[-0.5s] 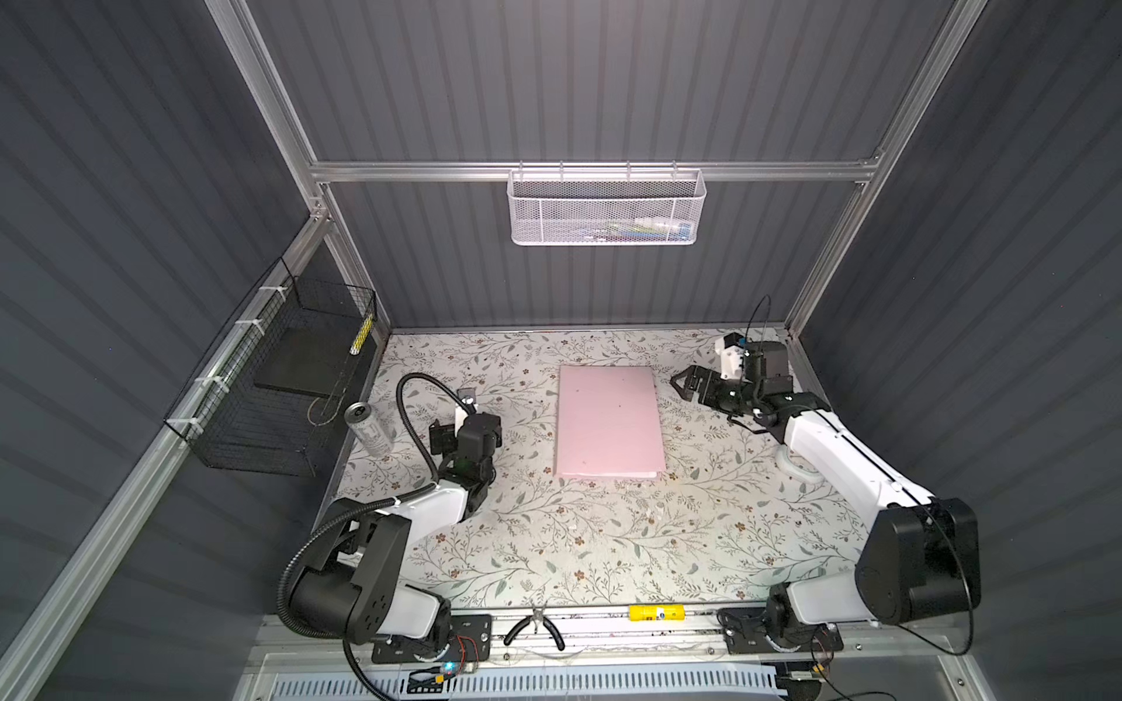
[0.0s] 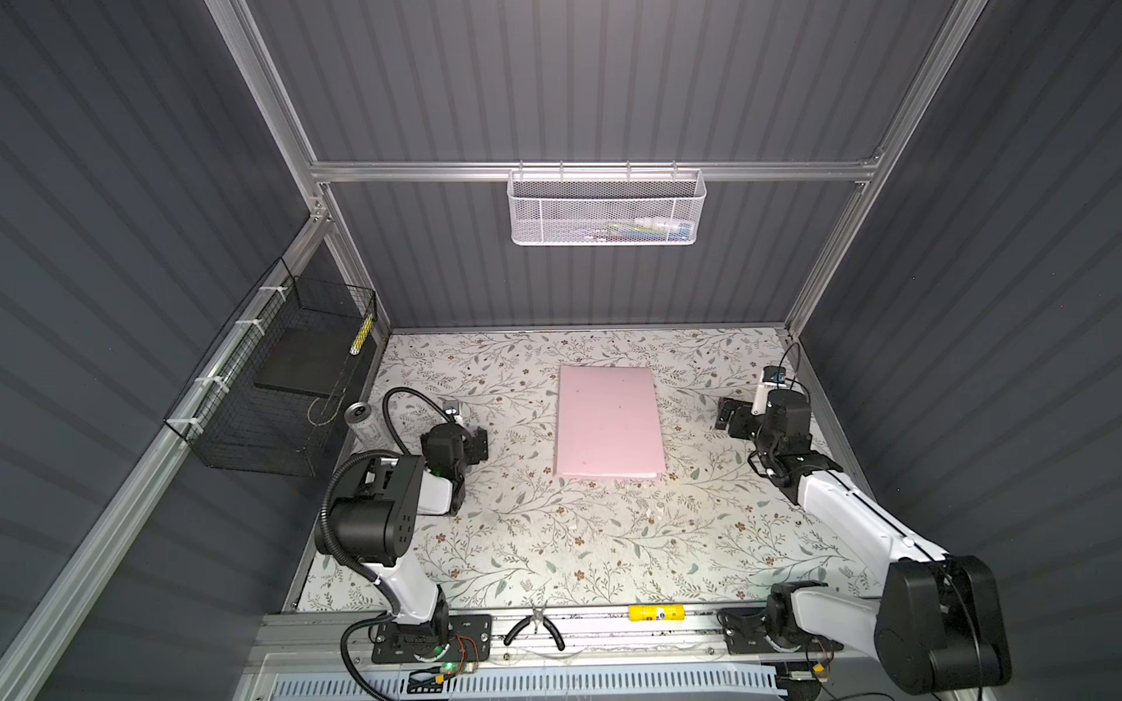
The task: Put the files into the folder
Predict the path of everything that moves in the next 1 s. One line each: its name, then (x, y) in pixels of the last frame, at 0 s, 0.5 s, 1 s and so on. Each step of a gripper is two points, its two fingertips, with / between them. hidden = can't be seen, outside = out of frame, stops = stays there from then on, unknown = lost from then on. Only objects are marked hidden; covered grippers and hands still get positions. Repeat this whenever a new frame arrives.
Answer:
robot's right gripper: (722, 400)/(765, 407) (731, 425)/(773, 431) (732, 412)/(774, 418)

